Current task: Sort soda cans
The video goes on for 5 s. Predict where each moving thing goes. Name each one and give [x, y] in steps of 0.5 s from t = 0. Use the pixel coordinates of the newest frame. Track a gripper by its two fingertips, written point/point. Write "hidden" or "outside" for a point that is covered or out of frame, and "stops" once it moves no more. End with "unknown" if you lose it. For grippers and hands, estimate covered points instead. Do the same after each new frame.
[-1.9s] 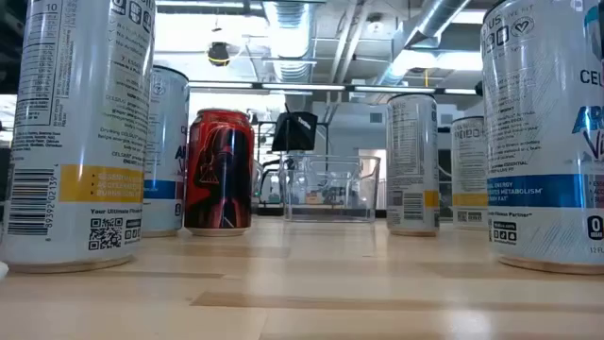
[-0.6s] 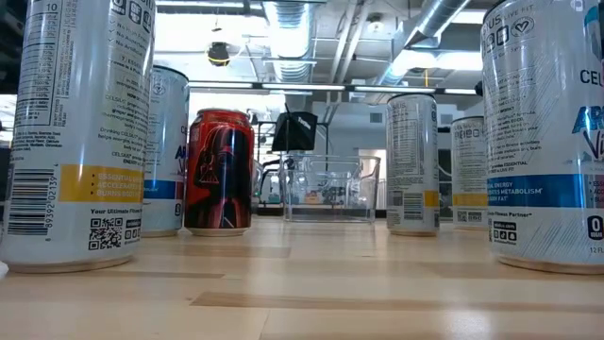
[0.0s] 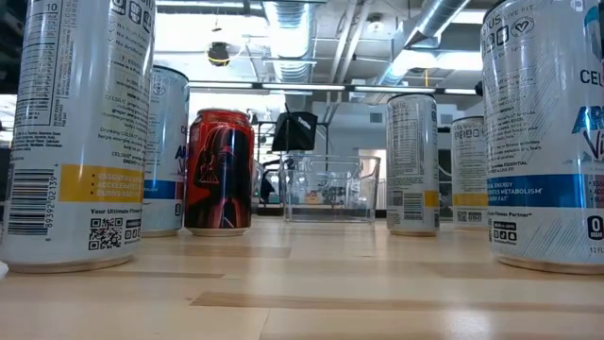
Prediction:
robot's left gripper: [136, 82]/[136, 82] [137, 75]/[137, 75] [153, 61]/[153, 61] [159, 53]/[158, 50] [170, 67]/[170, 64] [167, 37]/[168, 35] [164, 27]/[165, 25] [166, 32]/[167, 30] [170, 53]/[171, 51] stops
robot's right gripper: [479, 88]/[476, 92] [478, 89]/[475, 92] [479, 45]/[476, 48] [487, 14]/[484, 18] [486, 13]/[476, 30] outside/[472, 3] [421, 32]/[431, 60] [433, 79]/[450, 92] [450, 108]/[463, 118] [460, 131]/[473, 135] [469, 136]/[479, 139]

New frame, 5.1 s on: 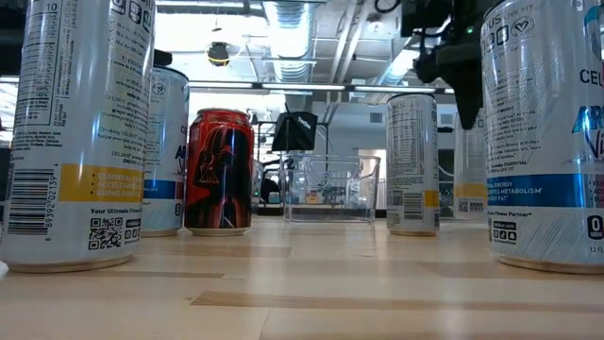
white Celsius can with yellow stripe: [475, 164] [486, 167] [461, 115] [451, 131] [446, 163] hidden hidden hidden hidden hidden hidden
robot's right gripper: [470, 131]/[480, 135] [478, 132]/[489, 136] [454, 78]/[466, 87] [446, 103]/[462, 107] [427, 161]/[442, 160] [412, 155]/[428, 155] [410, 156]/[425, 156] [408, 155]/[427, 155] [405, 150]/[425, 151] [412, 103]/[432, 107] [425, 69]/[445, 81]

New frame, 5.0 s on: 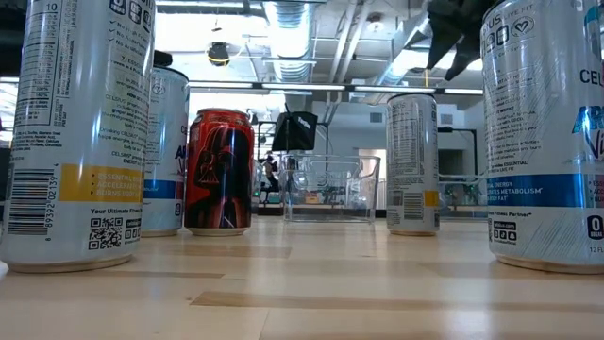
white Celsius can with yellow stripe: [412, 164] [412, 164] [412, 164] [412, 164] [412, 164] [412, 164] [412, 164] [410, 150] [415, 118] [431, 111] [438, 133]
robot's left gripper: [171, 60]/[172, 58] [171, 60]/[172, 59] [171, 63]/[172, 62] [171, 64]/[172, 64] [171, 64]/[172, 64] [171, 64]/[172, 63] [181, 65]/[180, 63] [207, 84]/[205, 81] [214, 102]/[214, 100] [216, 103]/[216, 100] [220, 97]/[220, 94]
robot's right gripper: [425, 69]/[445, 81] [417, 76]/[436, 90] [403, 87]/[413, 108] [401, 76]/[404, 102] [407, 90]/[408, 114] [408, 98]/[406, 121] [396, 116]/[397, 131] [400, 99]/[402, 115] [405, 68]/[415, 87] [427, 59]/[445, 71] [423, 101]/[444, 104]

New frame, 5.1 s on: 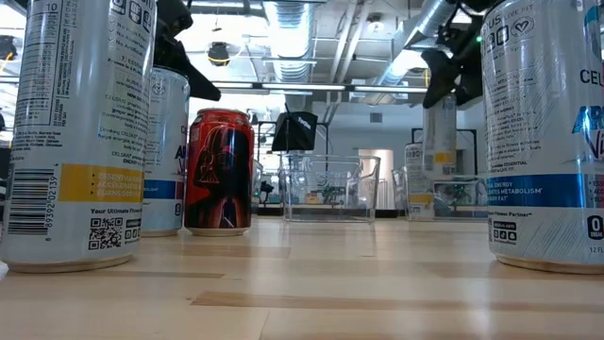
white Celsius can with yellow stripe: [440, 137] [431, 157] [429, 178] stops
robot's left gripper: [220, 98]/[219, 95] [218, 101]/[217, 99] [219, 100]/[218, 98] [219, 100]/[218, 98] [221, 94]/[221, 92] [215, 100]/[214, 99] [214, 99]/[214, 99] [202, 85]/[204, 82] [181, 107]/[189, 106] [164, 115]/[172, 115] [166, 118]/[173, 115]
robot's right gripper: [421, 107]/[443, 109] [411, 128]/[433, 130] [413, 148]/[434, 151] [410, 147]/[432, 151] [410, 122]/[437, 132] [431, 93]/[455, 108] [436, 72]/[452, 95] [431, 53]/[442, 82] [420, 62]/[433, 89] stops

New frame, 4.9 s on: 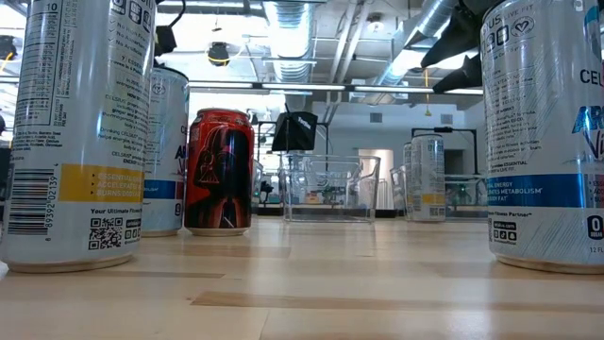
Celsius Tropical Vibe can: hidden hidden hidden [189, 168] [211, 153] [250, 148] [310, 148] [352, 163] [355, 167] stops
robot's left gripper: [166, 117]/[173, 115] [166, 119]/[173, 114] [162, 137]/[164, 138] [185, 141]/[184, 141] [211, 123]/[210, 118] [241, 121]/[240, 112] [305, 123]/[305, 115] [345, 136]/[346, 129] [354, 137]/[354, 130] [333, 119]/[331, 111] [320, 132]/[318, 125]
robot's right gripper: [419, 64]/[433, 90] [419, 64]/[433, 90] [419, 64]/[433, 91] [418, 64]/[433, 91] [416, 64]/[431, 92] [409, 69]/[425, 96] [416, 80]/[432, 105] [415, 85]/[432, 107] [394, 94]/[409, 112] [372, 61]/[379, 85] [347, 88]/[357, 105]

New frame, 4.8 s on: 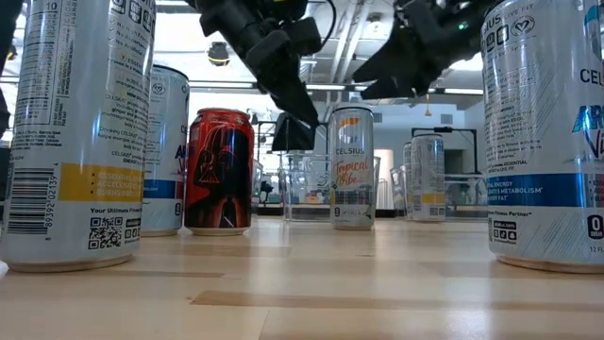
Celsius Tropical Vibe can: [353, 168] [353, 168] [353, 168] [378, 125] [403, 81] [434, 82] [461, 105] [461, 155] [456, 177] [445, 181] [446, 181]
robot's left gripper: [317, 127]/[314, 119] [325, 129]/[324, 122] [325, 129]/[324, 122] [318, 133]/[318, 126] [317, 135]/[317, 128] [316, 136]/[316, 129] [298, 87]/[298, 75] [261, 71]/[260, 60] [247, 92]/[248, 84] [246, 95]/[247, 86] [245, 97]/[246, 88]
robot's right gripper: [351, 79]/[360, 98] [343, 95]/[353, 117] [338, 125]/[348, 141] [348, 111]/[354, 123] [399, 37]/[404, 54] [424, 41]/[435, 53] [450, 72]/[467, 77] [449, 124]/[468, 128] [438, 151]/[456, 154] [428, 155]/[446, 158] [428, 144]/[454, 150]

